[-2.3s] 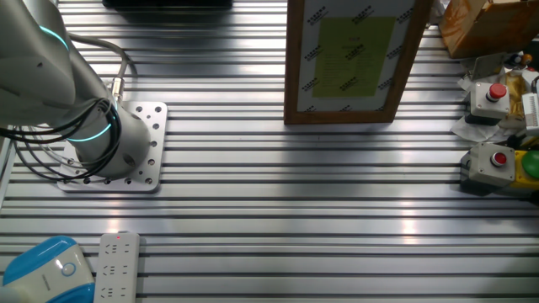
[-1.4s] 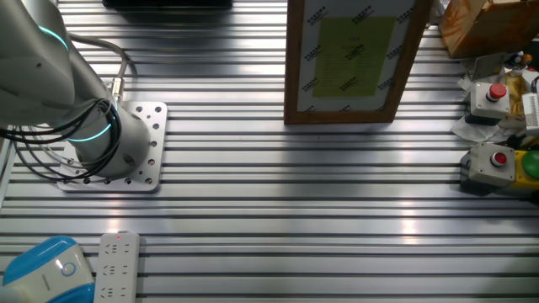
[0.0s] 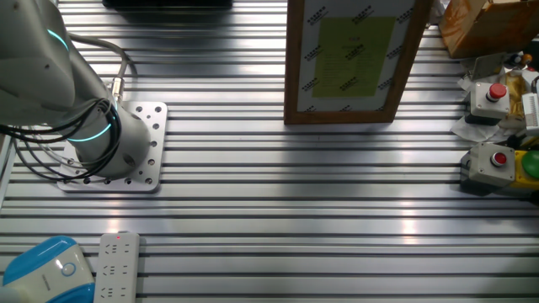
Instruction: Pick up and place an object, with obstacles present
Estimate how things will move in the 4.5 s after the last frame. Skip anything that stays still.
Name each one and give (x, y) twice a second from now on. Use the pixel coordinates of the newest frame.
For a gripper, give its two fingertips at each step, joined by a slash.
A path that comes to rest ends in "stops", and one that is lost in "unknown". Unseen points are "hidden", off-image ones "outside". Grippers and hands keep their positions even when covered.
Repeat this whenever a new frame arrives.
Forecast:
gripper: outside outside outside (343, 2)/(341, 10) (340, 13)/(338, 21) (337, 18)/(335, 26) (336, 20)/(334, 28) (336, 20)/(334, 28) (336, 19)/(334, 28) (336, 14)/(332, 31)

